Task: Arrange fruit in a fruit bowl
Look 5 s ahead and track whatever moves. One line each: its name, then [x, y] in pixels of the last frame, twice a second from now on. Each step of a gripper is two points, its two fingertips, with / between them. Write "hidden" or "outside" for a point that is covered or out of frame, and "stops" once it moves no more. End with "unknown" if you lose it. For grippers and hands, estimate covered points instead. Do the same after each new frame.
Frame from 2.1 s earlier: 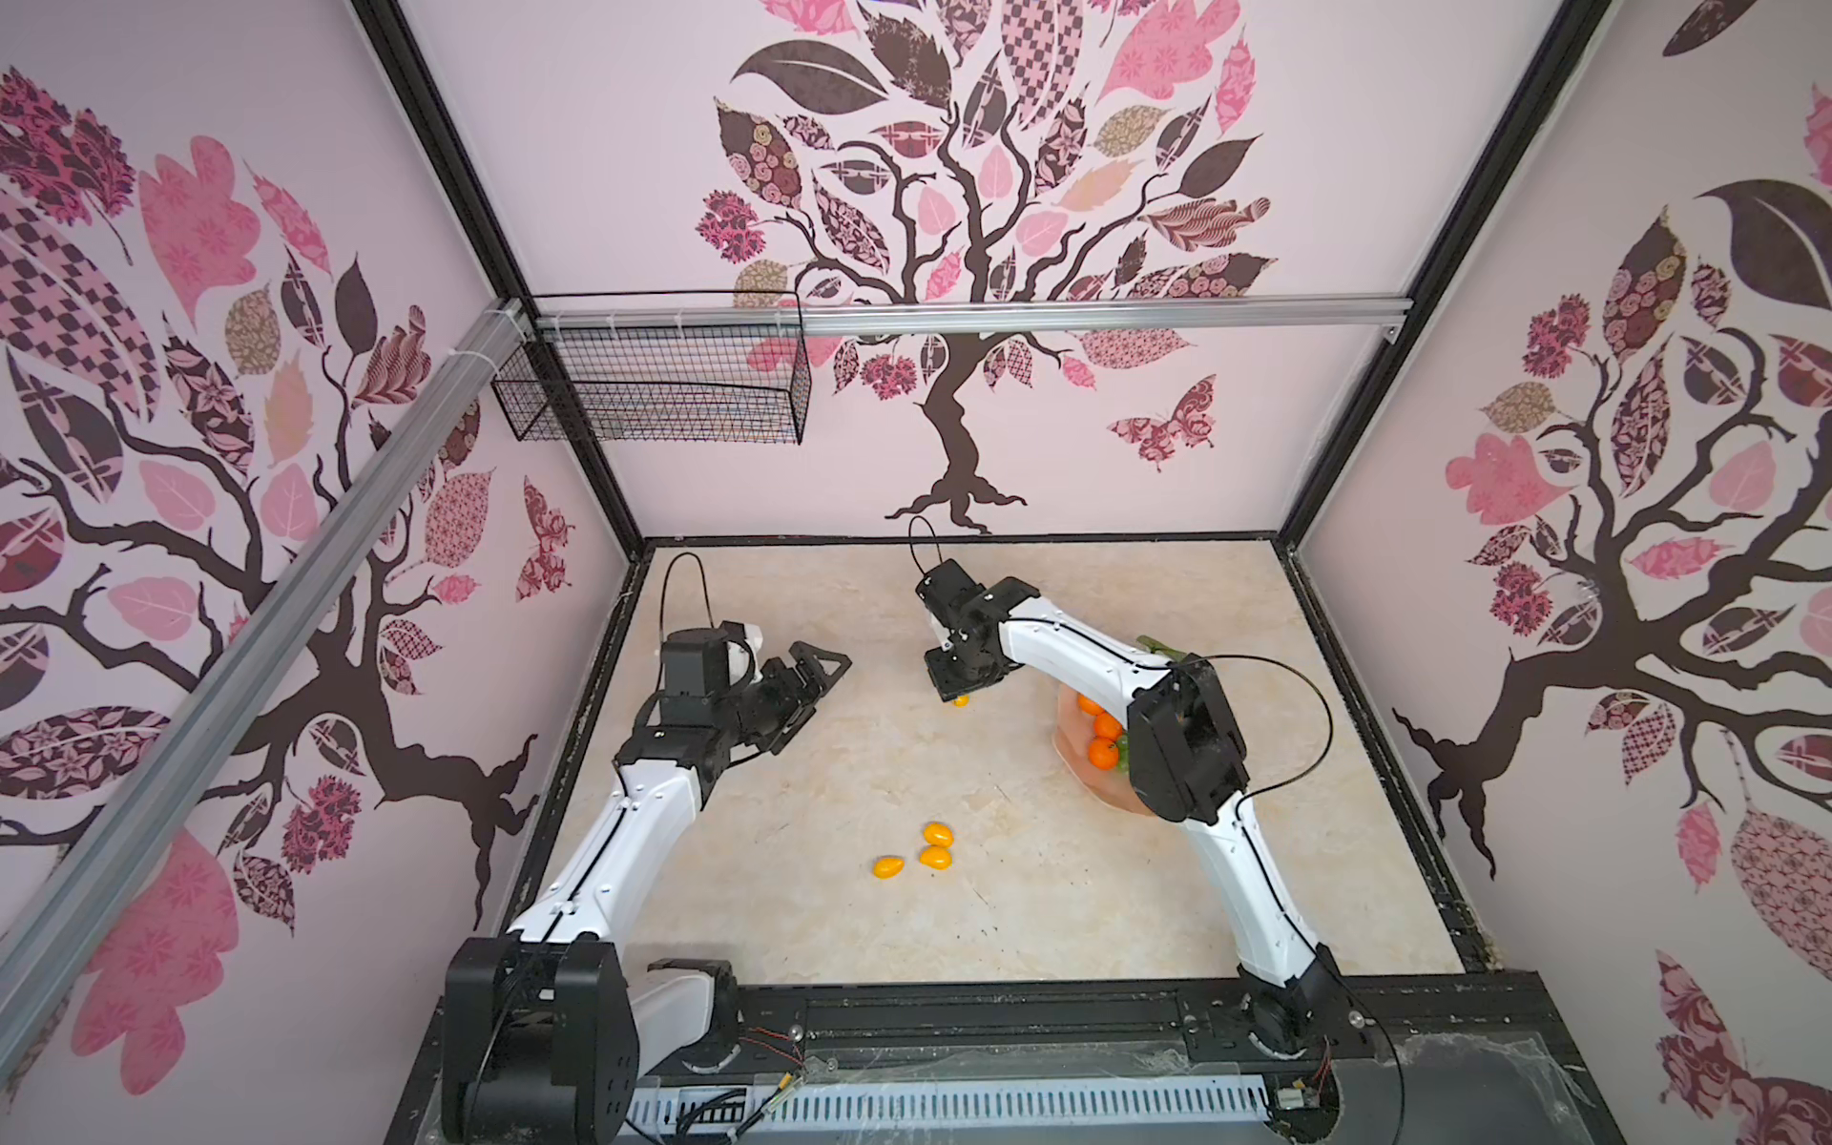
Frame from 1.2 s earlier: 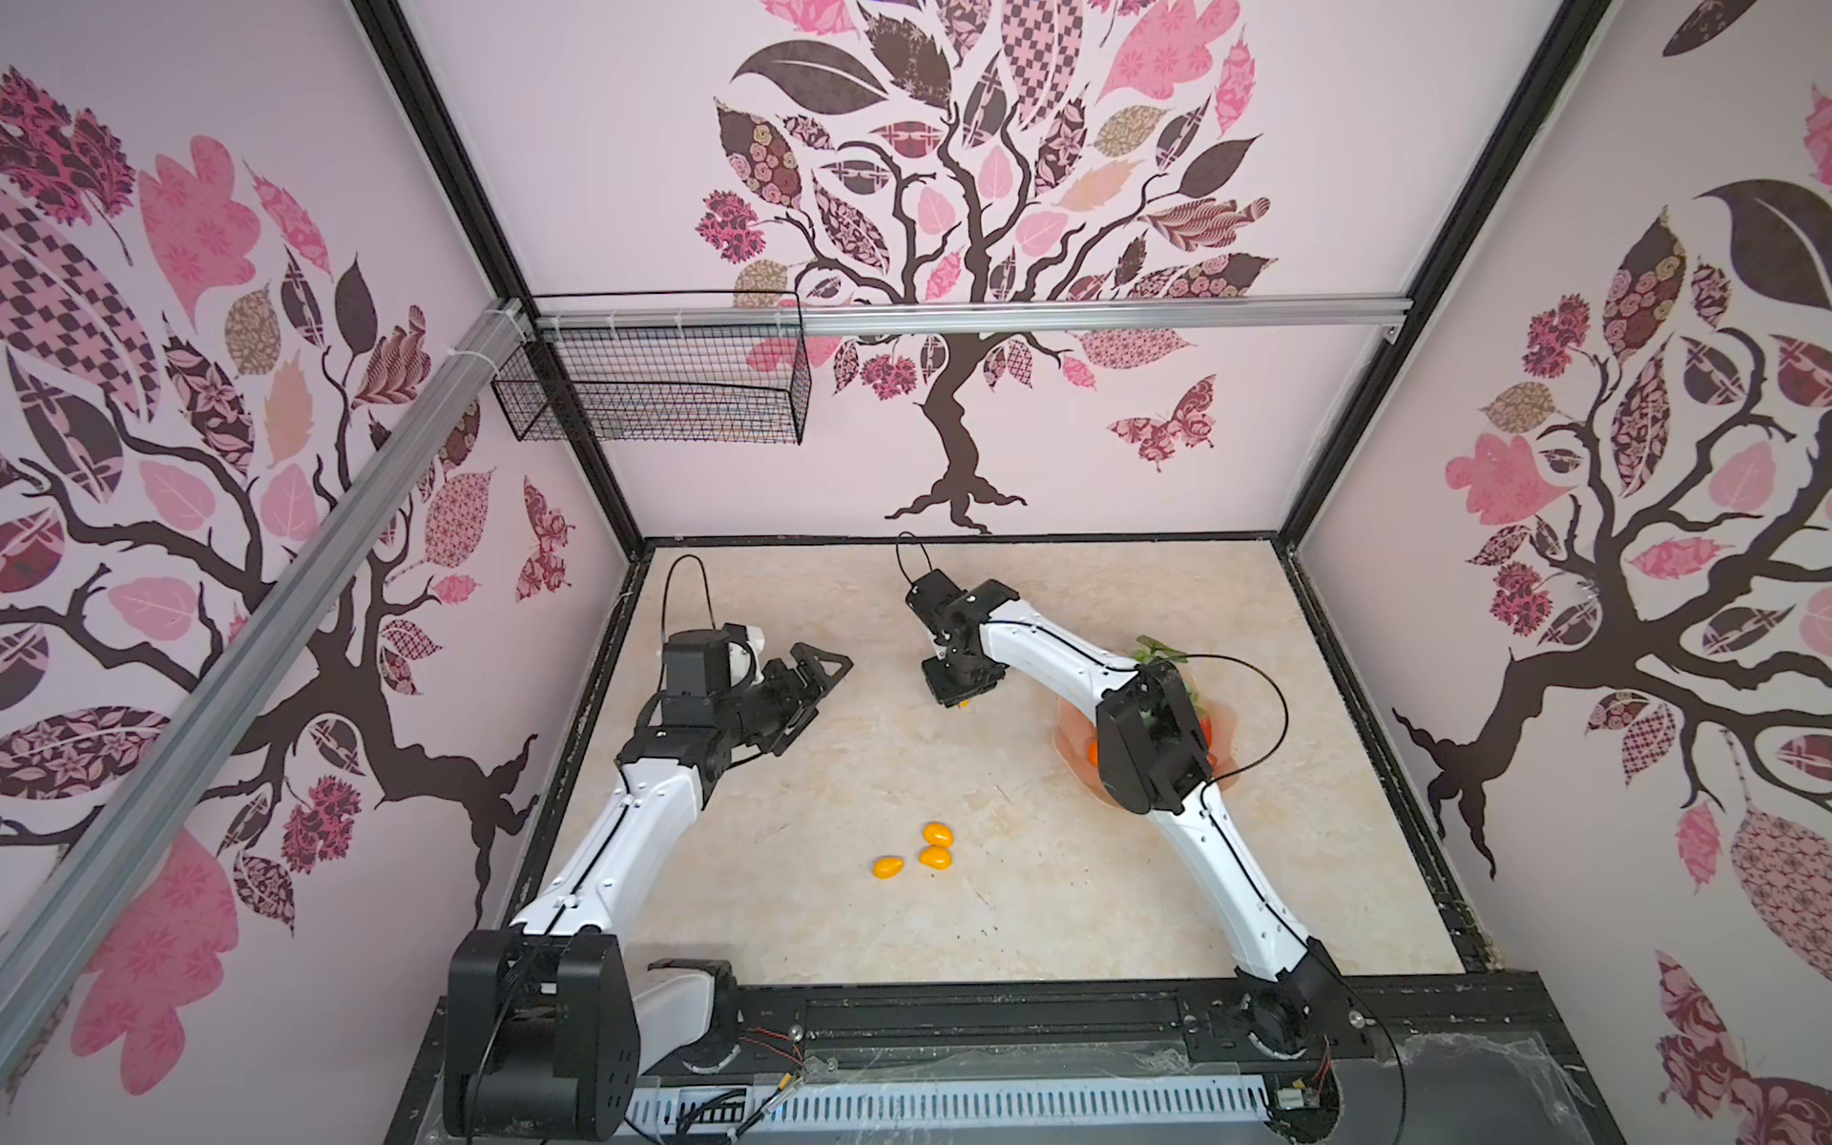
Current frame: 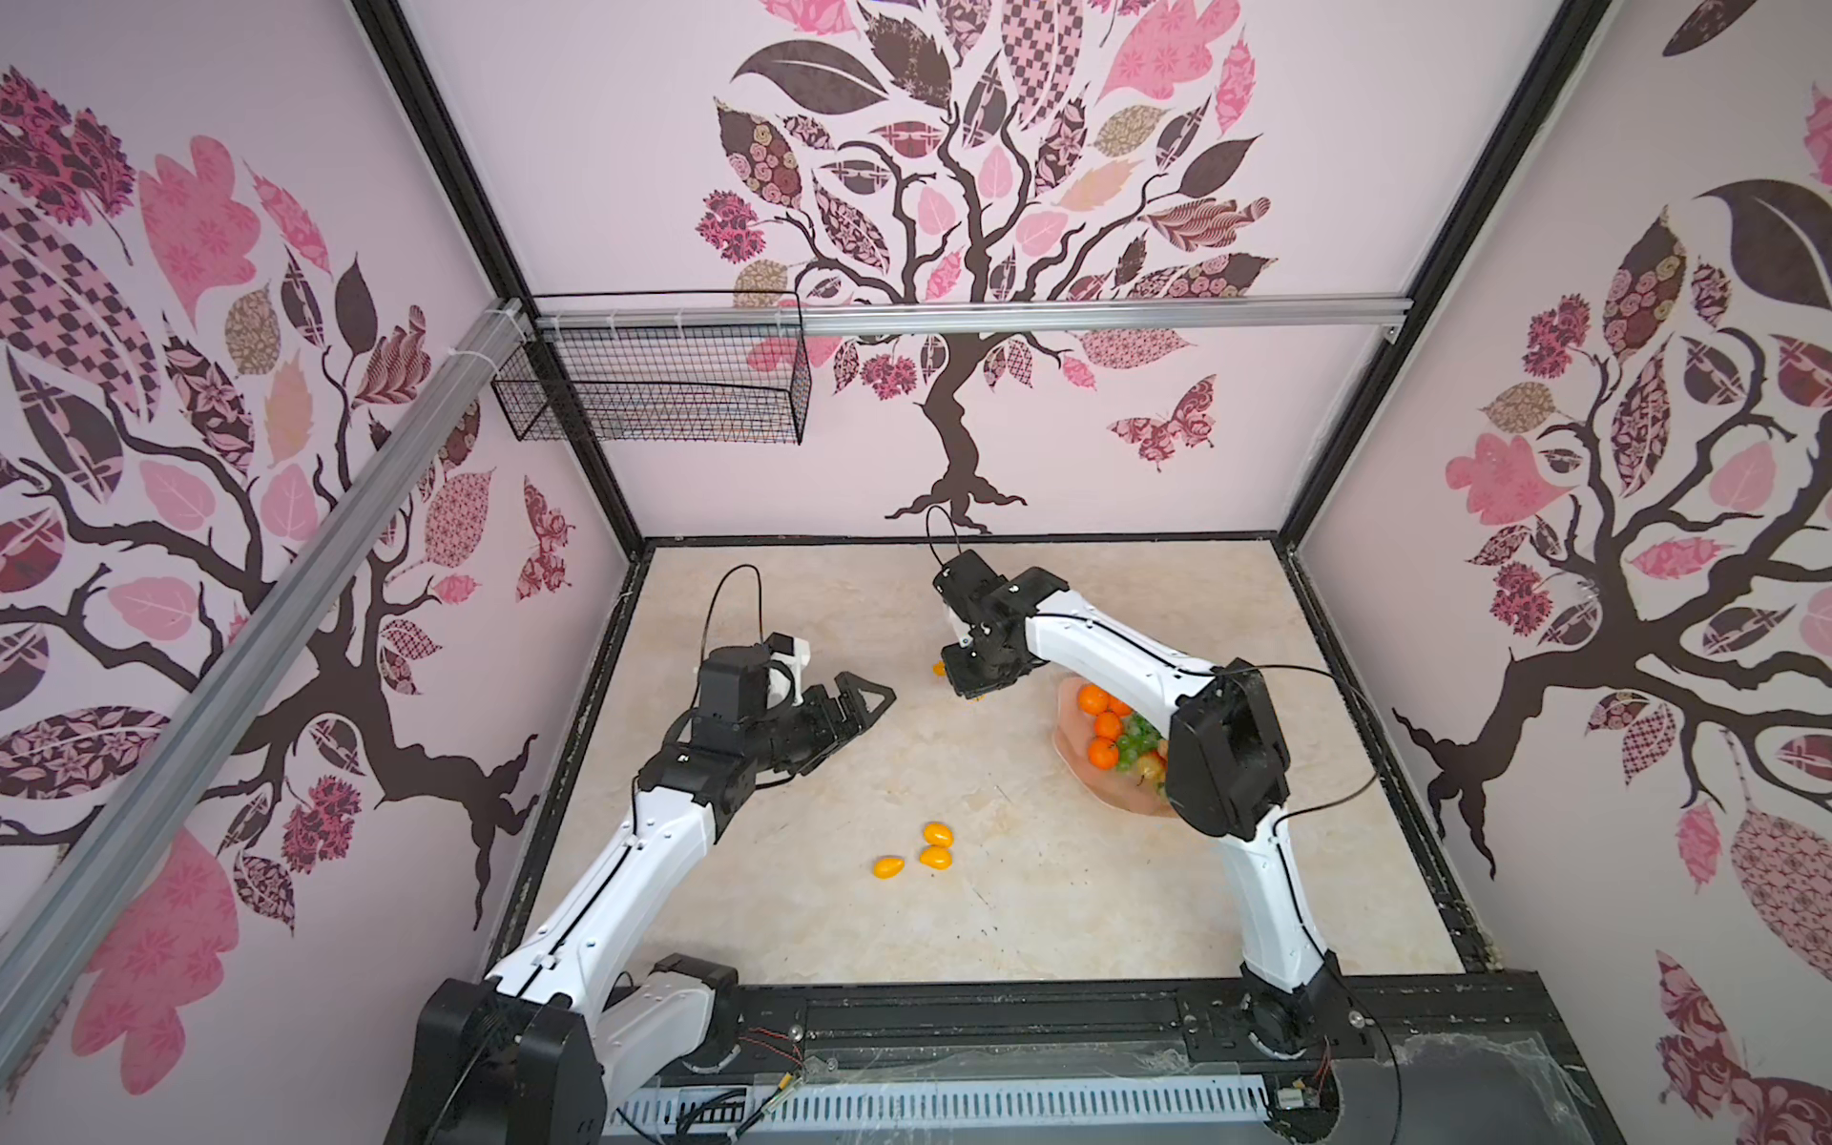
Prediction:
robot's left gripper: [851, 729]/[894, 696] [913, 751]/[964, 733] [982, 767]/[1040, 763] [995, 775]/[1054, 774] [998, 775]/[1058, 775] [995, 774]/[1055, 774] [935, 715]/[993, 707] [864, 712]/[917, 691] [821, 705]/[865, 671] [798, 703]/[836, 663] [801, 705]/[838, 664]
robot's right gripper: [962, 688]/[977, 683] [1037, 716]/[1053, 714] [1111, 758]/[1128, 758] [1119, 761]/[1136, 762] [1115, 772]/[1135, 772] [1114, 768]/[1139, 769] [1073, 719]/[1098, 717] [998, 686]/[1024, 685] [955, 661]/[980, 663] [934, 651]/[958, 652] [934, 653]/[960, 653]

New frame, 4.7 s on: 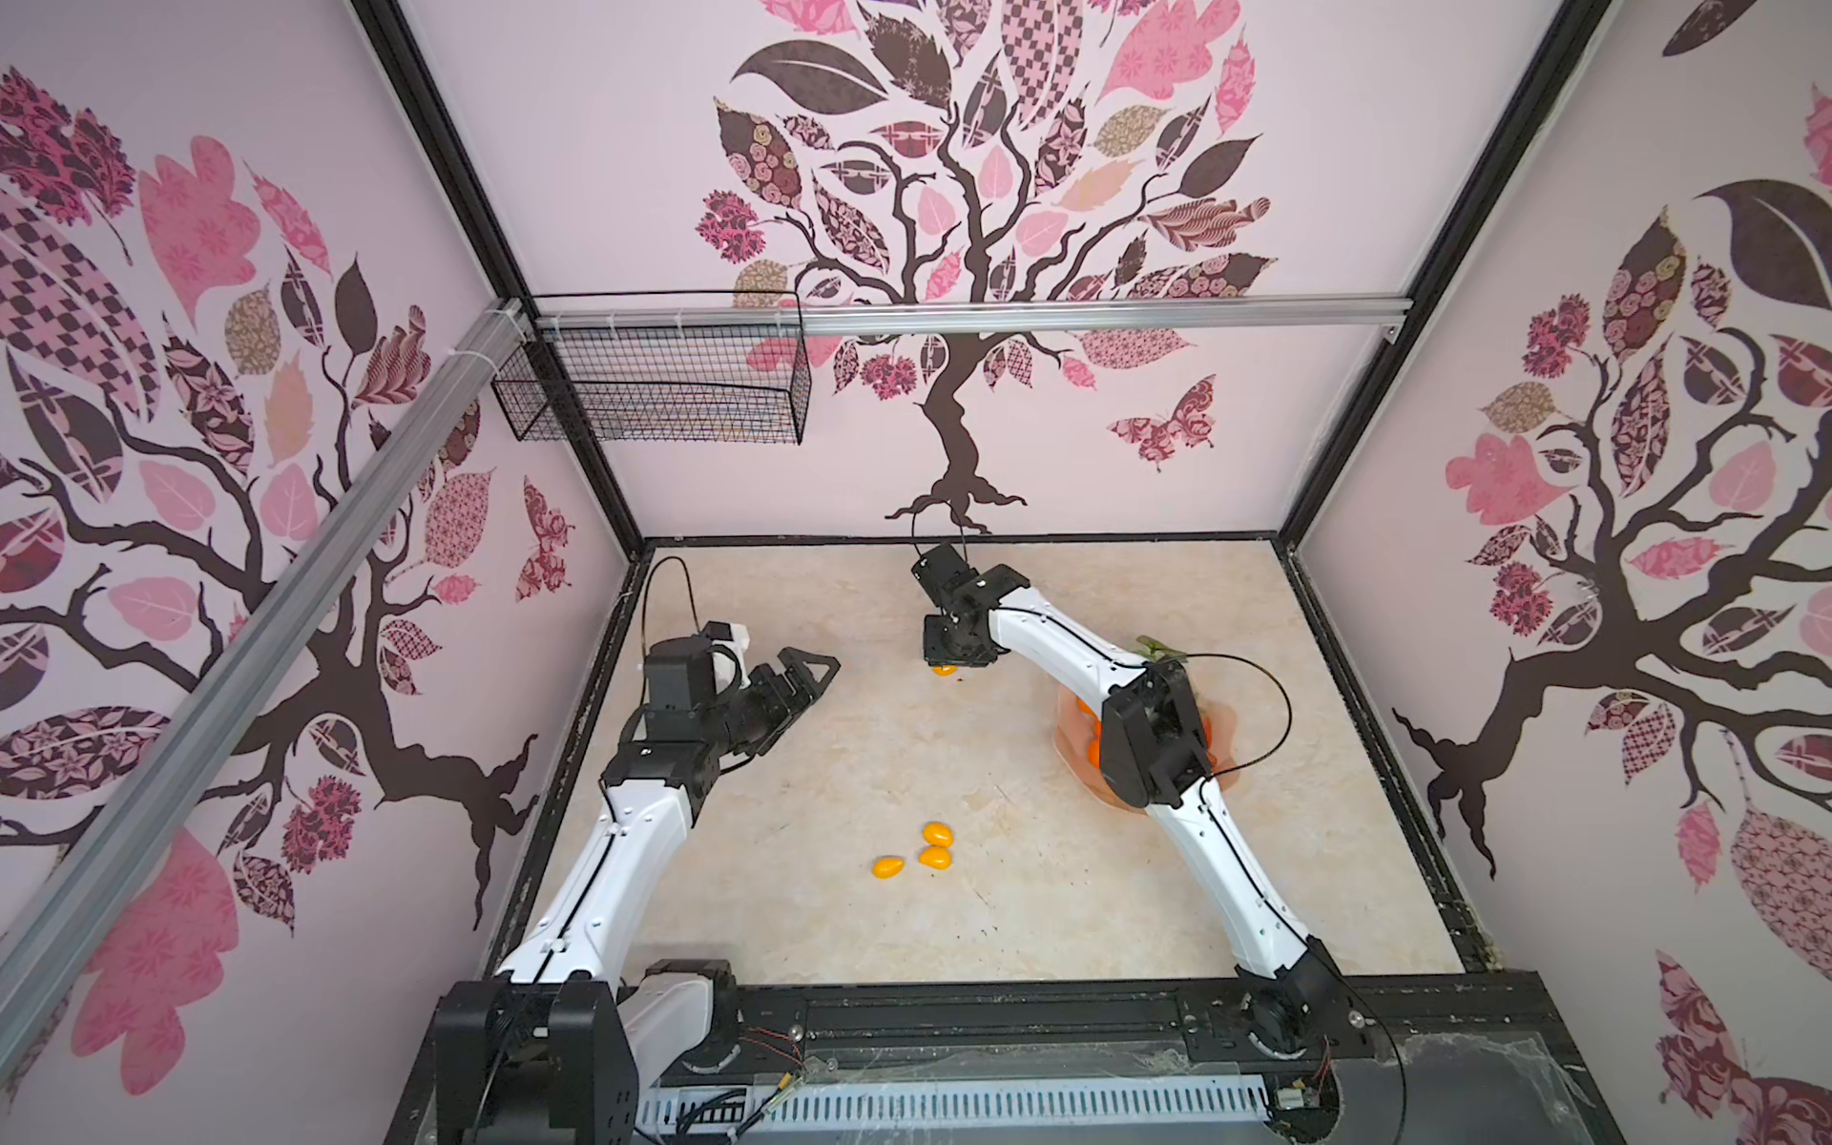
small yellow-orange kumquat: [945, 667] [948, 668] [951, 669] [953, 670] hidden hidden hidden hidden hidden [1136, 784] [1139, 787]
robot's left gripper: [799, 704]/[837, 664] [801, 705]/[838, 665] [803, 705]/[839, 665] [803, 705]/[840, 665] [820, 708]/[858, 671] [852, 721]/[894, 692] [925, 766]/[977, 753] [982, 777]/[1041, 775] [998, 787]/[1059, 788] stops
robot's right gripper: [936, 654]/[961, 655] [935, 656]/[961, 656] [938, 663]/[964, 663] [942, 664]/[960, 664] [945, 671]/[960, 670] [983, 685]/[998, 685] [1067, 727]/[1084, 728] [1132, 760]/[1150, 763] stops

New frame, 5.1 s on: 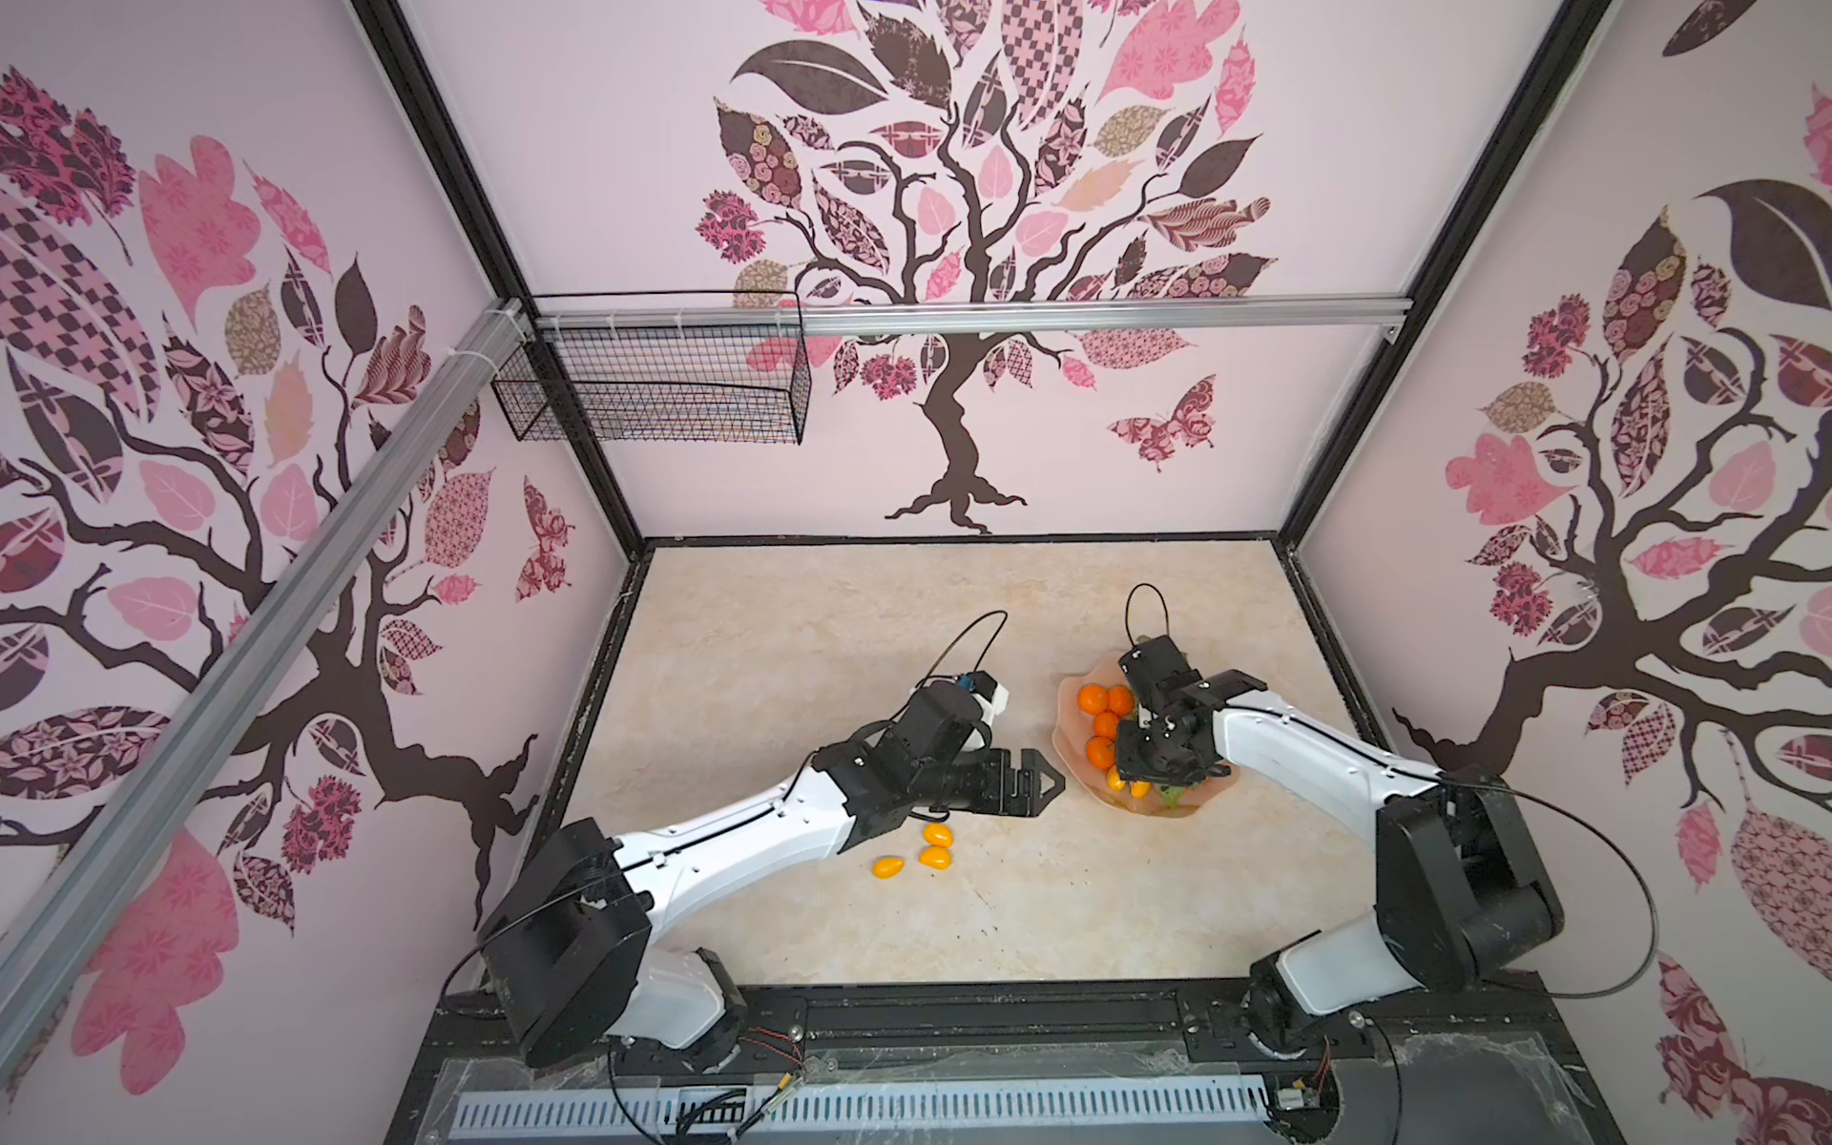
robot's left gripper: [1000, 782]/[1063, 784] [950, 742]/[1010, 737] [865, 781]/[921, 761] [821, 816]/[866, 778] [822, 820]/[865, 780] [822, 820]/[864, 780] [822, 820]/[864, 780] [822, 821]/[865, 782] [833, 806]/[882, 775] [894, 790]/[951, 774] [968, 788]/[1030, 786]
robot's right gripper: [1124, 767]/[1154, 771] [1074, 743]/[1104, 743] [974, 787]/[1001, 777] [932, 833]/[957, 817] [929, 839]/[952, 823] [930, 844]/[951, 829] [932, 841]/[948, 829] [934, 839]/[947, 829] [947, 813]/[960, 805] [1025, 793]/[1039, 788] [1085, 773]/[1100, 772]

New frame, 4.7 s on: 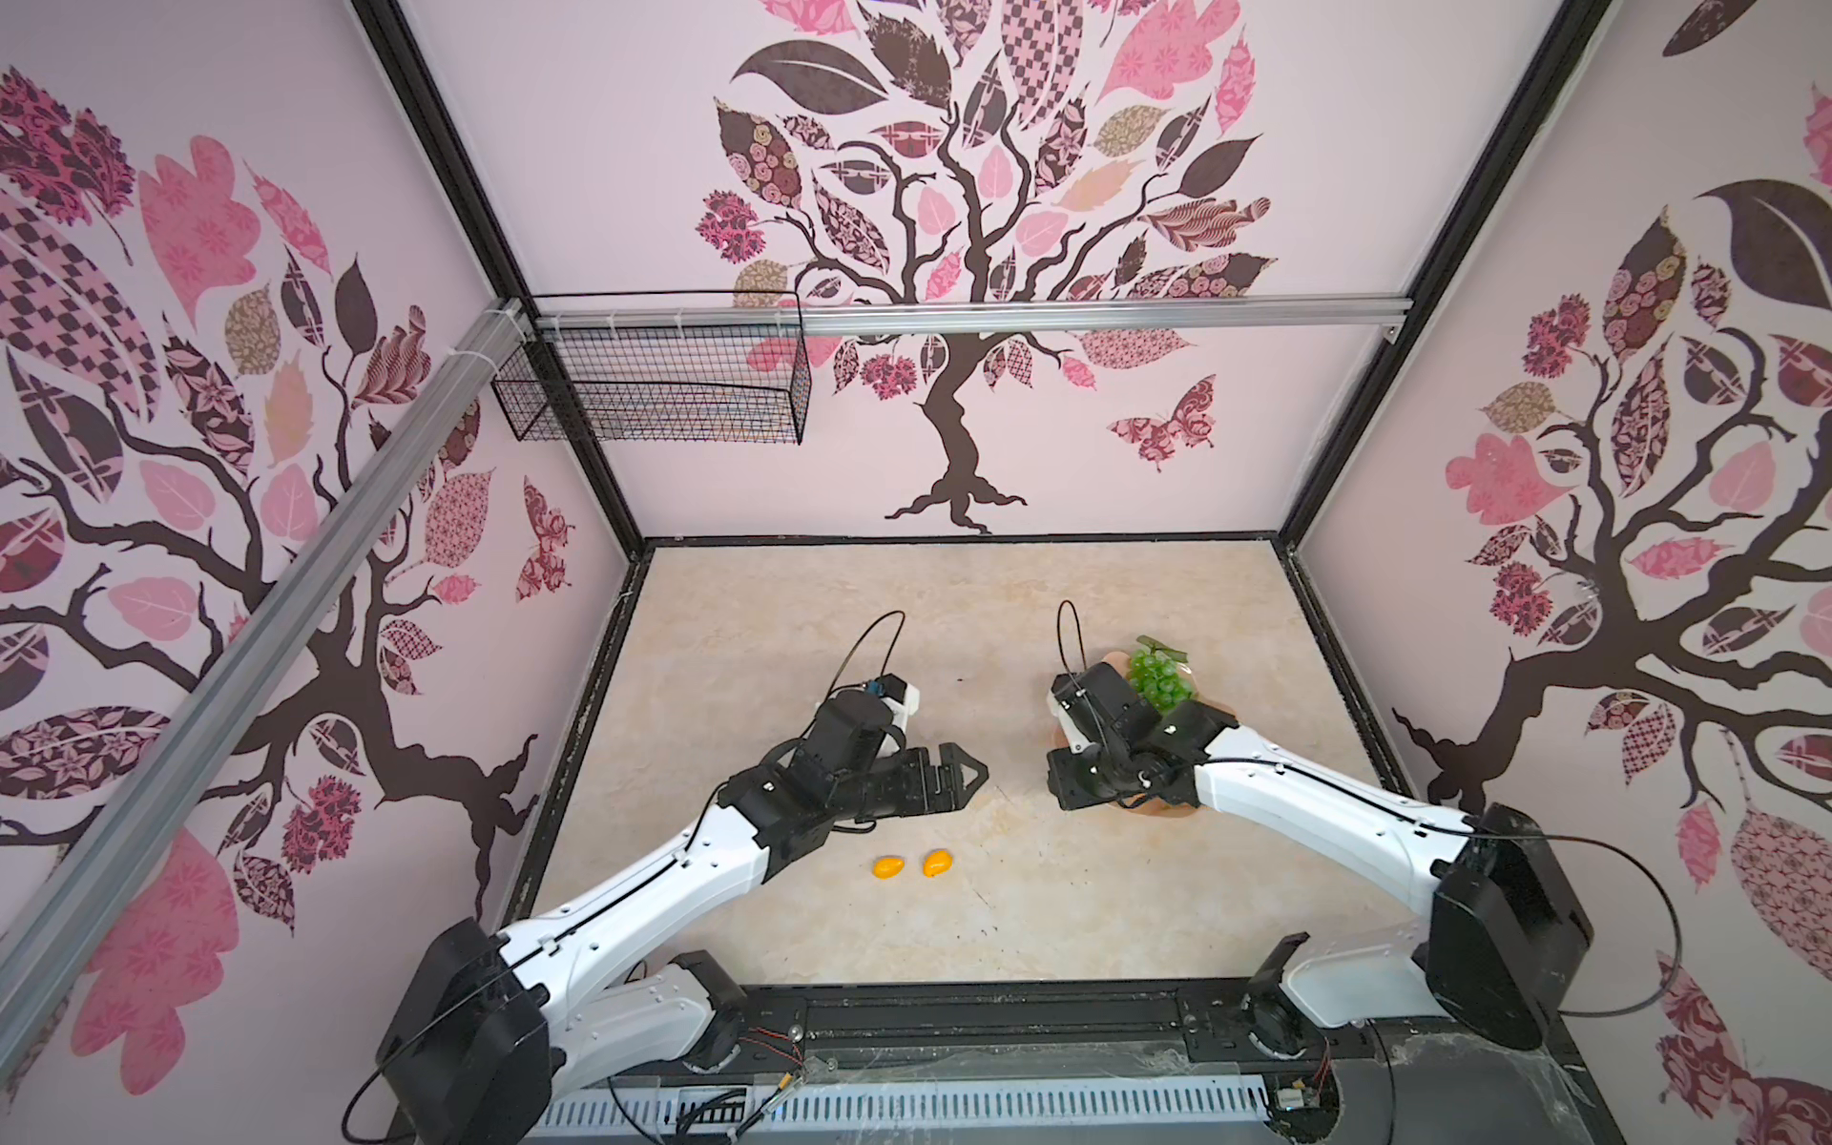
robot's left gripper: [927, 783]/[987, 774] [992, 787]/[1054, 789] [1002, 791]/[1065, 795] [1001, 792]/[1064, 797] [990, 788]/[1055, 791] [924, 753]/[988, 744] [836, 786]/[892, 756] [783, 820]/[830, 773] [780, 830]/[824, 778] stops
robot's right gripper: [1052, 786]/[1066, 783] [1103, 770]/[1118, 770] [1120, 783]/[1135, 784] [1122, 795]/[1142, 796] [1116, 789]/[1149, 791] [1065, 770]/[1098, 765] [962, 822]/[991, 806] [889, 861]/[912, 829] [879, 876]/[889, 835] stops

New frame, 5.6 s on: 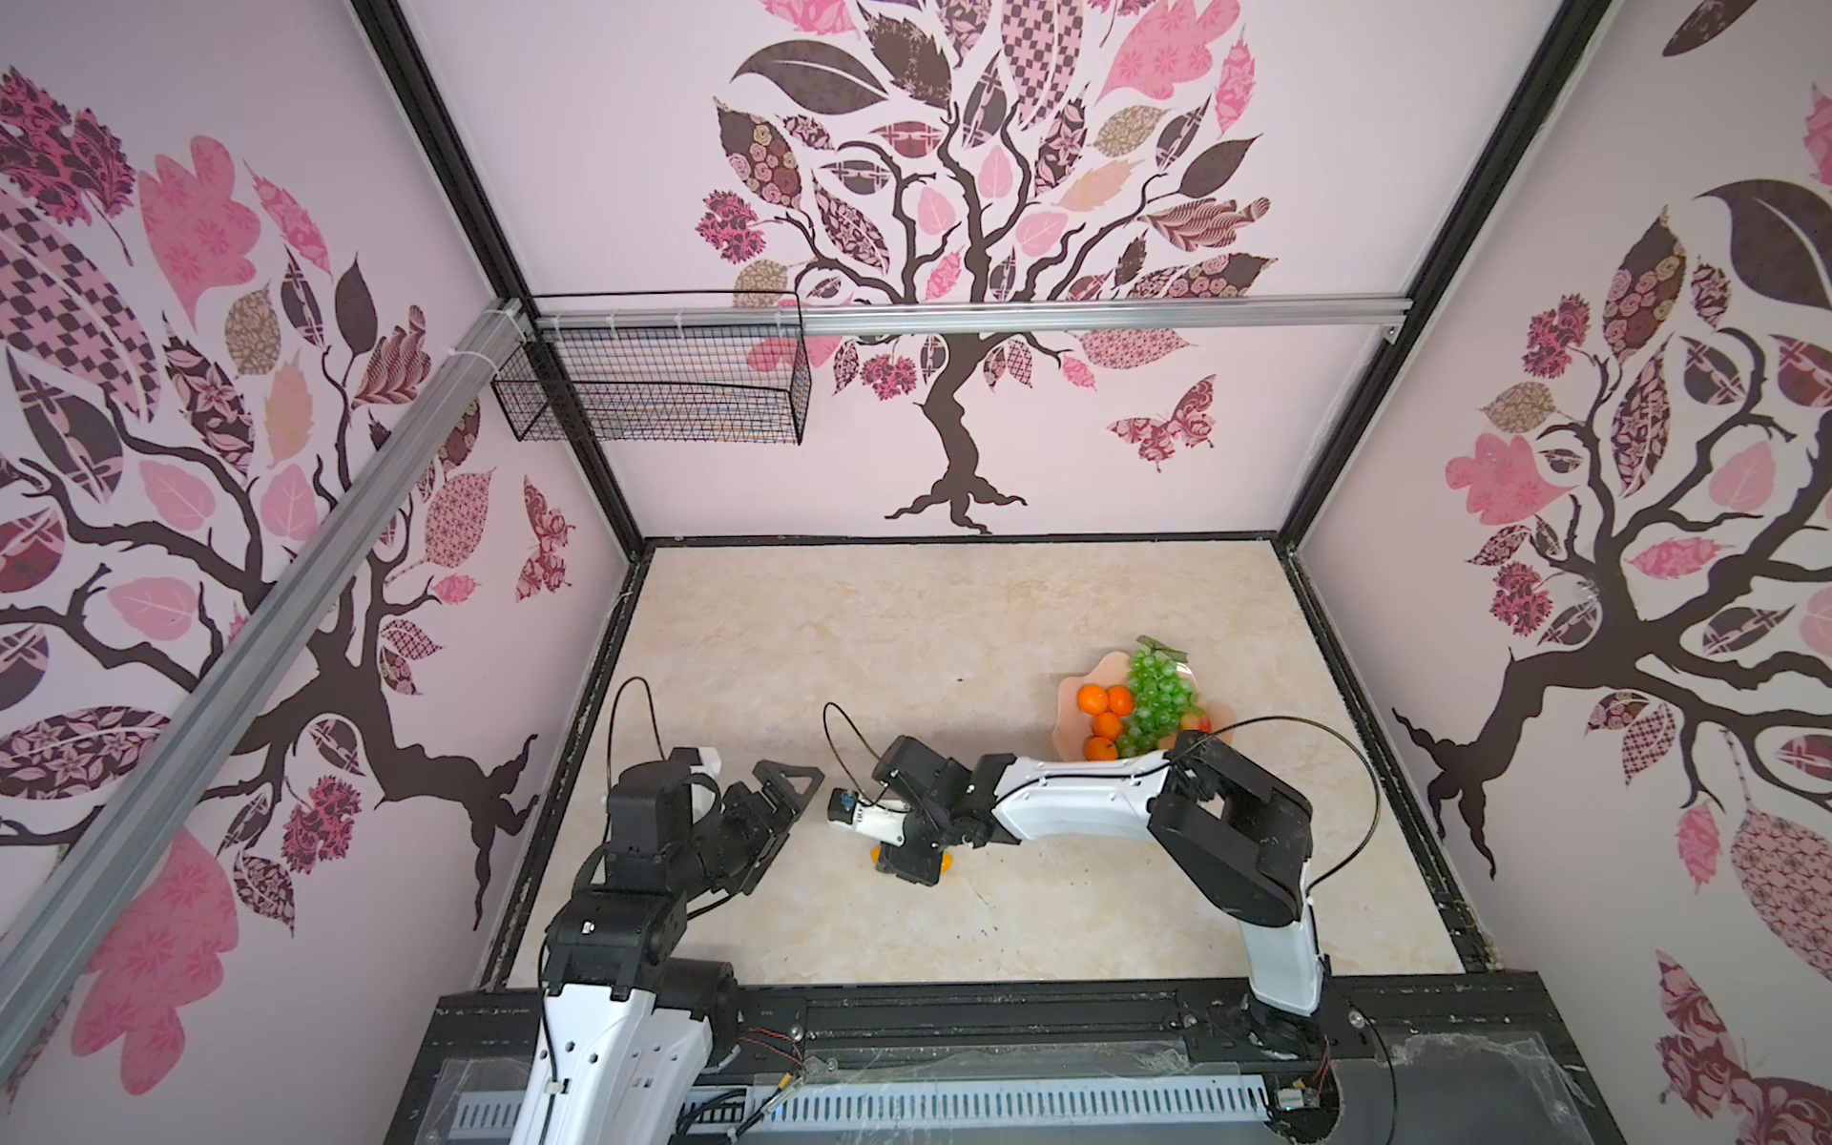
small yellow-orange kumquat: [887, 856] [897, 837] [971, 820] [1071, 776] hidden hidden hidden hidden hidden hidden hidden
robot's left gripper: [786, 832]/[822, 776] [782, 810]/[828, 763] [821, 786]/[870, 749] [906, 790]/[964, 769] [994, 783]/[1056, 776] [1007, 786]/[1069, 780] [1010, 786]/[1073, 780] [1003, 784]/[1067, 780] [932, 741]/[994, 729] [855, 774]/[915, 750] [813, 803]/[862, 763]
robot's right gripper: [879, 871]/[884, 850] [889, 856]/[895, 837] [963, 838]/[973, 824] [1058, 778]/[1072, 774] [1114, 776]/[1128, 778] [1141, 789]/[1157, 792] [1142, 791]/[1161, 795] [1137, 782]/[1163, 786] [1074, 765]/[1101, 759] [996, 804]/[1015, 780] [960, 865]/[962, 824]

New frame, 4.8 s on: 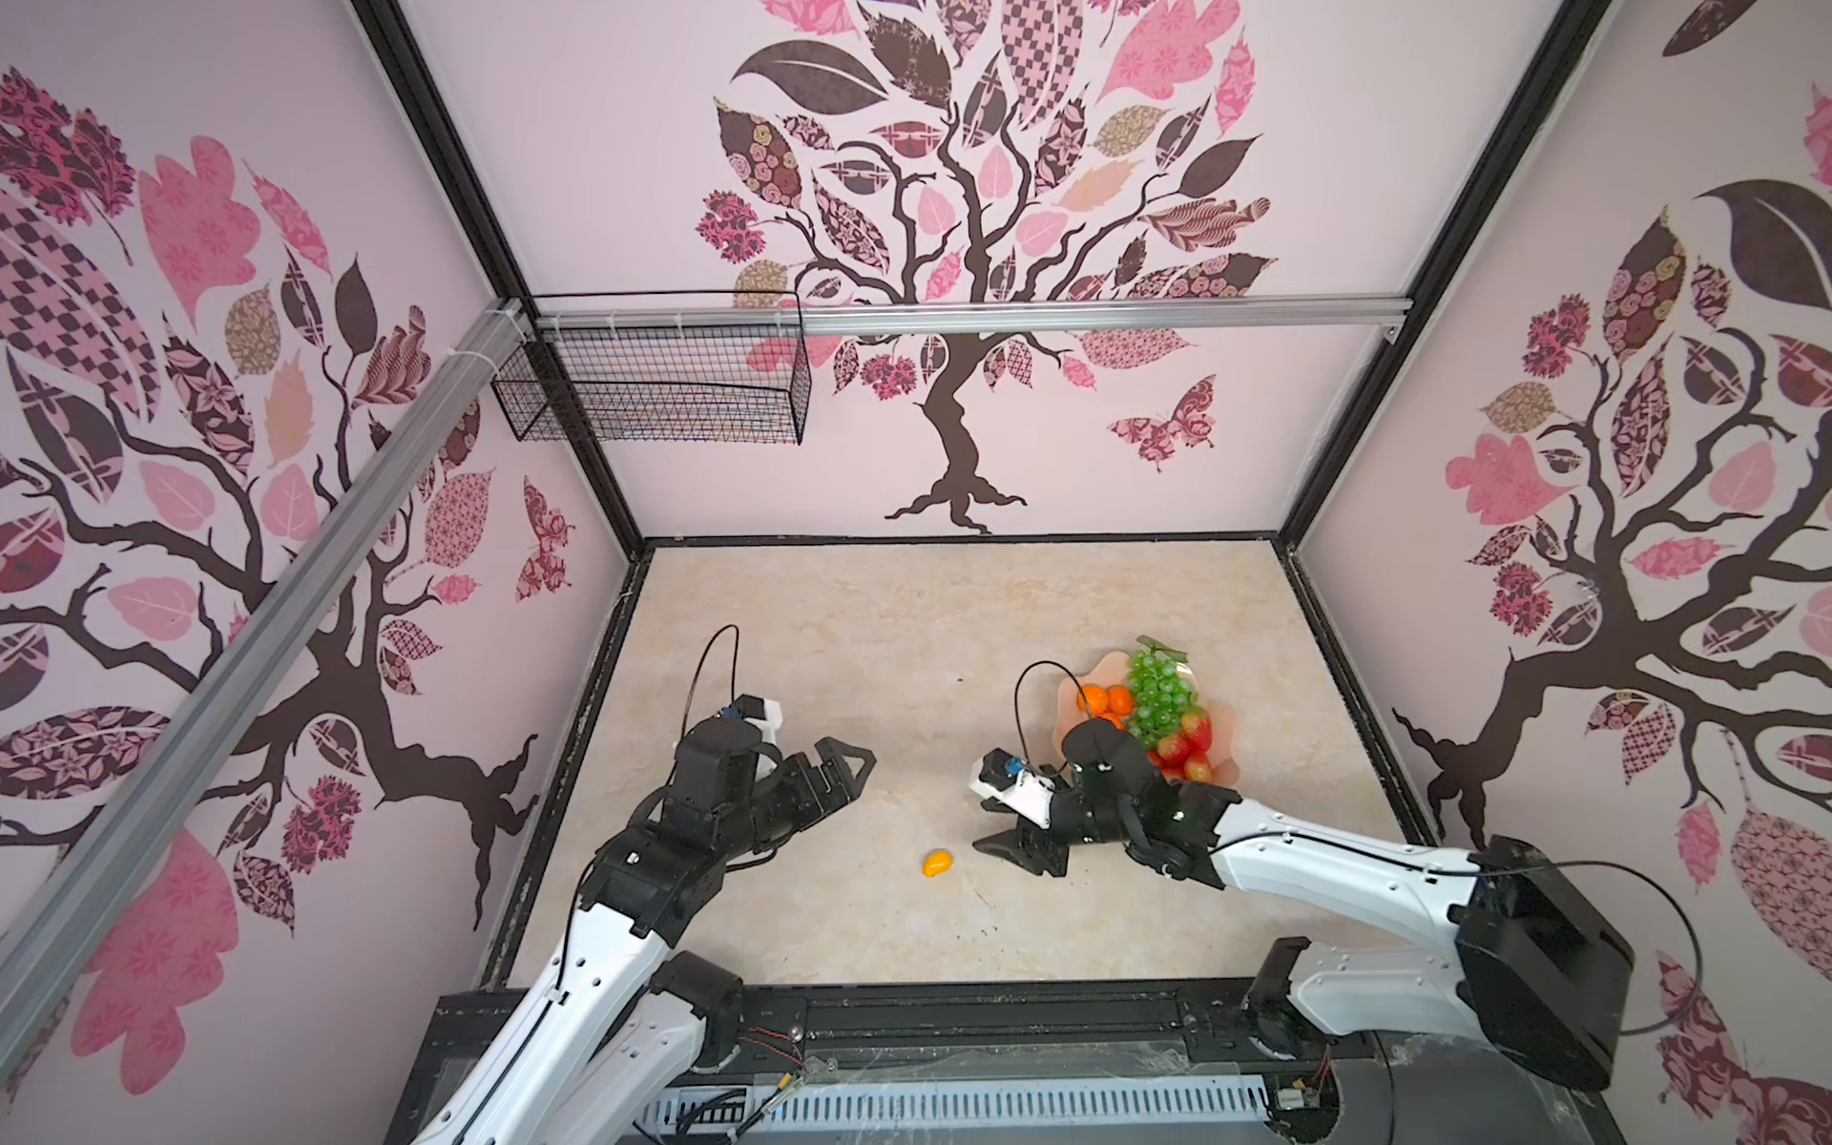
small yellow-orange kumquat: [936, 862] [936, 862] [936, 862] [936, 862] [936, 862] [932, 859] [941, 848] [995, 817] [1079, 773] hidden hidden
robot's left gripper: [820, 794]/[874, 760] [812, 816]/[854, 772] [818, 827]/[857, 779] [818, 824]/[857, 776] [818, 822]/[857, 775] [818, 822]/[857, 774] [824, 821]/[863, 775] [869, 808]/[917, 772] [938, 787]/[992, 764] [1011, 781]/[1069, 767] [1014, 783]/[1073, 769]
robot's right gripper: [974, 848]/[982, 810] [938, 879]/[934, 841] [935, 883]/[930, 848] [938, 884]/[932, 853] [937, 882]/[933, 855] [933, 874]/[931, 855] [941, 871]/[939, 853] [978, 829]/[985, 814] [1075, 772]/[1088, 769] [1107, 787]/[1121, 787] [1103, 766]/[1117, 766]

